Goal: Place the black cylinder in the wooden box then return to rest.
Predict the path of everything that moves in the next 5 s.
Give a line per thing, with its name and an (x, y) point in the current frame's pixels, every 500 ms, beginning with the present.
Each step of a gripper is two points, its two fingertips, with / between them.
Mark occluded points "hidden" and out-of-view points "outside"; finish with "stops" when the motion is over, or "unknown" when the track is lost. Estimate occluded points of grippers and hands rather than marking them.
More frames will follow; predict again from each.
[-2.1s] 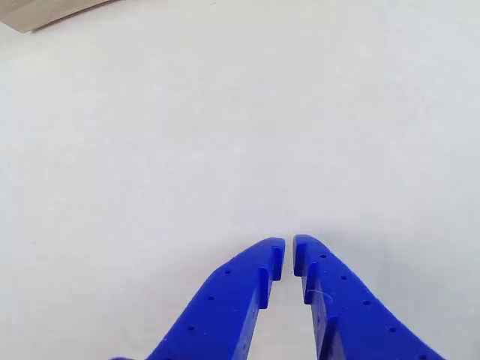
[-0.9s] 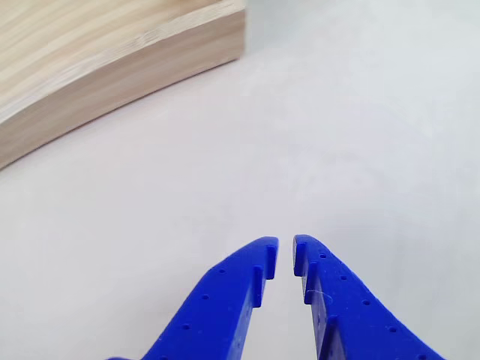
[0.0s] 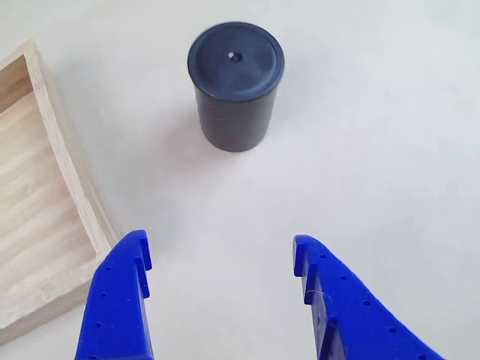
black cylinder: (235, 85) (238, 125) (232, 158) (224, 190) (218, 220) (220, 242) (223, 263) (227, 273) (233, 273) stops
blue gripper: (141, 232)/(299, 237) (135, 232)/(299, 237) (134, 232)/(299, 237) (134, 232)/(299, 237) (134, 232)/(299, 237) (134, 232)/(299, 237) (134, 232)/(299, 237) (144, 232)/(300, 237) (161, 232)/(301, 238) stops

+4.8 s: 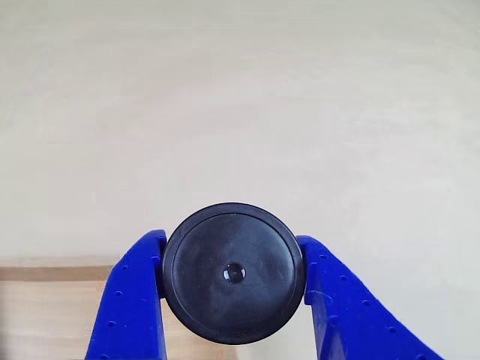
black cylinder: (233, 273) (233, 273) (233, 273) (233, 273) (233, 273) (230, 276) (225, 279) (222, 275) (216, 246) (227, 160) (232, 75)
blue gripper: (161, 232)/(301, 238) (161, 232)/(301, 238) (161, 232)/(301, 238) (161, 232)/(301, 238) (161, 232)/(301, 238) (142, 233)/(300, 237) (118, 234)/(299, 237) (106, 235)/(299, 237) (116, 234)/(299, 237) (142, 232)/(299, 237) (210, 233)/(299, 237)

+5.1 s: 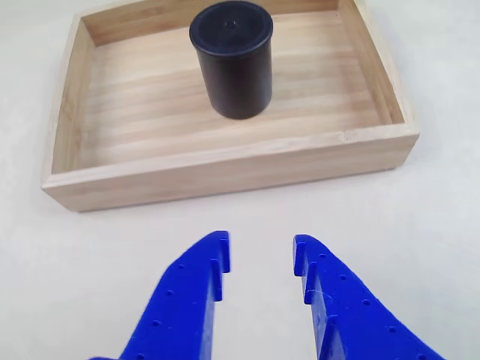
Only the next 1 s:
black cylinder: (233, 58) (225, 0) hidden
blue gripper: (223, 233)/(299, 237) (281, 240)/(299, 237) (281, 240)/(299, 237)

